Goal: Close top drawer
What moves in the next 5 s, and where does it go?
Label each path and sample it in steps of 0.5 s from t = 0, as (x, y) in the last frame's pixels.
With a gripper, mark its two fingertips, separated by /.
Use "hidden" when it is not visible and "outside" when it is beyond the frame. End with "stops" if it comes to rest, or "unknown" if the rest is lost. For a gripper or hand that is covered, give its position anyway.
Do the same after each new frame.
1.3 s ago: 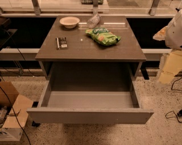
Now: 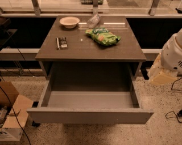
gray top drawer: (91, 93) (91, 93) (91, 93) (91, 93) (91, 91) (90, 88) (90, 86) (90, 84) (91, 81) (91, 78) (91, 76)
robot gripper with yellow fingers: (148, 74)/(151, 83) (144, 92)/(145, 99) (141, 110)/(140, 115) (133, 116)/(132, 120) (126, 118)/(127, 122) (122, 118)/(122, 122) (119, 115)/(120, 118) (117, 112)/(117, 115) (112, 105)/(112, 108) (107, 98)/(106, 100) (104, 95)/(104, 97)

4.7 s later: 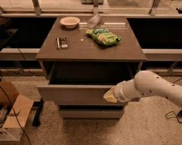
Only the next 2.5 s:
gray top drawer: (91, 76) (91, 76) (91, 74) (91, 72) (91, 70) (91, 70)
robot gripper with yellow fingers: (105, 95)/(104, 97) (104, 94)/(104, 96) (105, 91)/(104, 93) (108, 88)/(107, 90) (109, 86)/(107, 90) (110, 85)/(106, 91)

